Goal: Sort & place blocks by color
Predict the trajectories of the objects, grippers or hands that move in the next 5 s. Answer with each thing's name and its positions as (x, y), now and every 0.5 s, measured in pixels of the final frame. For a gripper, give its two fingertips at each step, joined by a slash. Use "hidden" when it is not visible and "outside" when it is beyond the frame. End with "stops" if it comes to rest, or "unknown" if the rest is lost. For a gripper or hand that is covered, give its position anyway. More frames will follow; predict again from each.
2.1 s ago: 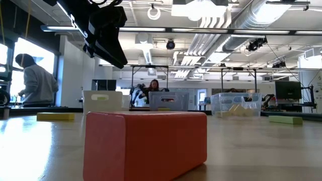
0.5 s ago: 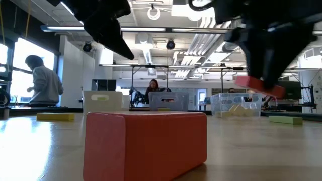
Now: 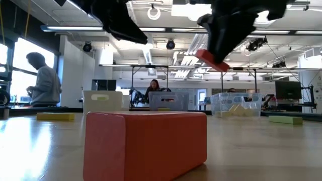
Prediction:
red block: (212, 61) (187, 54) (175, 51) (173, 56) (173, 70) (173, 85) (173, 93) (173, 94) hidden hidden hidden
robot's left gripper: (147, 43)/(147, 41) (150, 39)/(150, 36) (150, 39)/(150, 36) (141, 52)/(141, 48) (113, 72)/(109, 71) (86, 80)/(79, 80) (63, 85)/(53, 88) (54, 97)/(44, 103) (59, 99)/(49, 103) (62, 102)/(55, 104) (73, 97)/(67, 98)
robot's right gripper: (215, 64)/(211, 64) (187, 57)/(186, 56) (174, 52)/(174, 52) (172, 57)/(173, 56) (173, 72)/(175, 72) (173, 86)/(175, 85) (172, 94)/(175, 94) (172, 94)/(177, 94) (170, 83)/(176, 85) (169, 81)/(175, 83) (169, 81)/(175, 83)

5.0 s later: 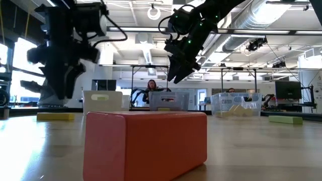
yellow block: (55, 117) (55, 117) (55, 117) (55, 117) (55, 117) (62, 117) (88, 100) (117, 74) (139, 36) (148, 14) (153, 8)
robot's left gripper: (73, 97)/(67, 98) (71, 89)/(61, 90) (62, 103)/(50, 105) (59, 114)/(46, 118) (59, 116)/(54, 117) (64, 116)/(59, 117) (89, 106)/(84, 105) (117, 86)/(113, 83) (141, 52)/(136, 46) (152, 27)/(146, 21) (155, 21)/(149, 14)
robot's right gripper: (169, 81)/(175, 83) (169, 81)/(175, 83) (169, 81)/(175, 83) (172, 82)/(177, 84) (176, 74)/(182, 77) (179, 64)/(182, 68) (184, 51)/(183, 58) (177, 27)/(169, 36) (168, 16)/(159, 24) (163, 1)/(152, 10) outside/(155, 3)

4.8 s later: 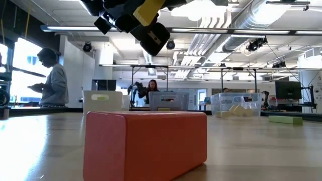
yellow block: (151, 6) (155, 11) (172, 30) (201, 59) (219, 70) (226, 72) (228, 77) (230, 84) (232, 91) (233, 94) (234, 104)
robot's left gripper: (155, 21)/(149, 15) (157, 23)/(149, 14) (169, 45)/(160, 32) (161, 74)/(157, 67) (157, 80)/(154, 74) (157, 80)/(154, 74) stops
robot's right gripper: outside/(153, 5) (159, 1)/(157, 2) (177, 24)/(175, 26) (203, 59)/(202, 59) (222, 70)/(222, 69) (228, 71)/(228, 70) (235, 79)/(235, 79) (231, 85)/(232, 85) (231, 87)/(232, 87) (230, 92)/(232, 92) (231, 92)/(235, 92)

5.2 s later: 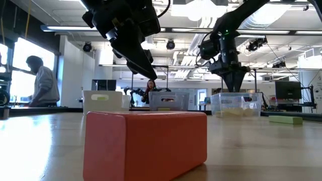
green block: (285, 120) (285, 120) (285, 120) (285, 120) (285, 120) (285, 120) (285, 120) (285, 120) (285, 120) (276, 116) (261, 111)
robot's left gripper: (156, 79)/(152, 73) (155, 79)/(151, 73) (145, 86)/(140, 81) (143, 87)/(139, 82) stops
robot's right gripper: (232, 92)/(237, 92) (231, 78)/(237, 79) (233, 61)/(238, 62) (244, 56)/(247, 56) (270, 78)/(272, 75) (294, 89)/(295, 85) (287, 97)/(293, 97) (278, 104)/(287, 104) (280, 106)/(291, 106) (289, 122)/(300, 118) (290, 124)/(295, 123)

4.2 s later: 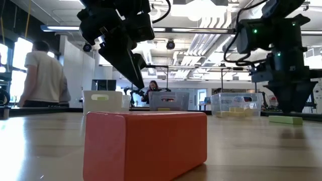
green block: (285, 120) (270, 114) (255, 109) (237, 98) (206, 65) (202, 44) (198, 23) (195, 11) (195, 12) (182, 36) (153, 79)
robot's left gripper: (143, 88)/(138, 83) (142, 88)/(137, 84) (144, 87)/(140, 82) (163, 73)/(159, 68) (177, 56)/(171, 52) (183, 47)/(178, 45) (191, 29)/(186, 25) (192, 20)/(188, 17) (192, 15)/(190, 14) (181, 43)/(180, 42) (149, 82)/(148, 83)
robot's right gripper: (287, 114)/(297, 112) (287, 124)/(297, 121) (289, 123)/(293, 122) (241, 100)/(244, 103) (214, 65)/(214, 72) (213, 39)/(211, 49) (203, 12)/(200, 24) (203, 10)/(200, 23) (206, 7)/(202, 21) (201, 8)/(196, 33) (200, 16)/(195, 40)

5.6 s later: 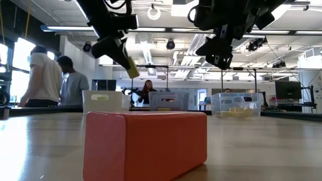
green block: (131, 67) (119, 75) (115, 83) (111, 90) hidden hidden hidden hidden hidden hidden hidden
robot's left gripper: (130, 65)/(129, 66) (117, 72)/(117, 73) (108, 80)/(109, 80) (108, 88)/(108, 88) (107, 87)/(110, 89) (110, 67)/(114, 67) (95, 56)/(98, 54) (65, 52)/(66, 50) (32, 44)/(36, 39) outside outside
robot's right gripper: (201, 32)/(198, 53) (201, 34)/(199, 55) (198, 36)/(197, 56) (198, 37)/(196, 56) (198, 37)/(196, 56) (198, 36)/(196, 56) (198, 37)/(196, 56) (199, 37)/(196, 56) (199, 37)/(196, 56) (202, 41)/(199, 60) (202, 42)/(199, 60)

